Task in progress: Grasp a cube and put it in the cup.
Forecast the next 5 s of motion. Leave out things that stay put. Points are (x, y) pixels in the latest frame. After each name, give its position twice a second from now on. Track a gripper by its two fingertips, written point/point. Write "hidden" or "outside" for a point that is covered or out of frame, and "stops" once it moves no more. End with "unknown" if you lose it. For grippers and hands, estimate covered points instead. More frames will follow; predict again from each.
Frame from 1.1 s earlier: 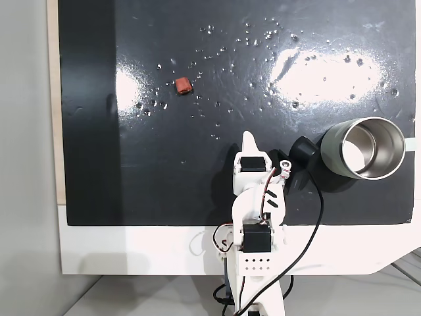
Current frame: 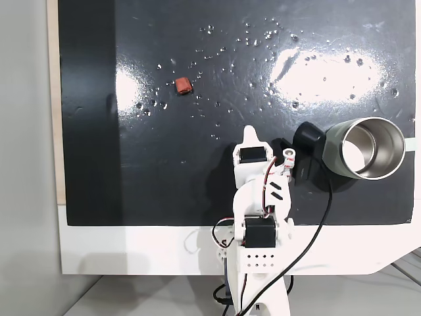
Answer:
white robot gripper: (249, 126)/(249, 130) (225, 80)/(226, 86) (185, 70)/(187, 82) (174, 73)/(179, 94) (178, 74)/(185, 98) (182, 73)/(188, 97) (181, 76)/(186, 95) (182, 80)/(185, 92) (182, 79)/(185, 91) (193, 73)/(195, 85) (247, 69)/(246, 81)

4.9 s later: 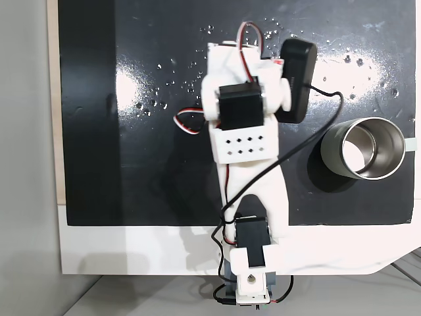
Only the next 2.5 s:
white robot gripper: (226, 63)/(226, 76) (331, 90)/(326, 101) (372, 131)/(366, 141) (385, 149)/(377, 164) (384, 143)/(372, 167) (383, 138)/(367, 171)

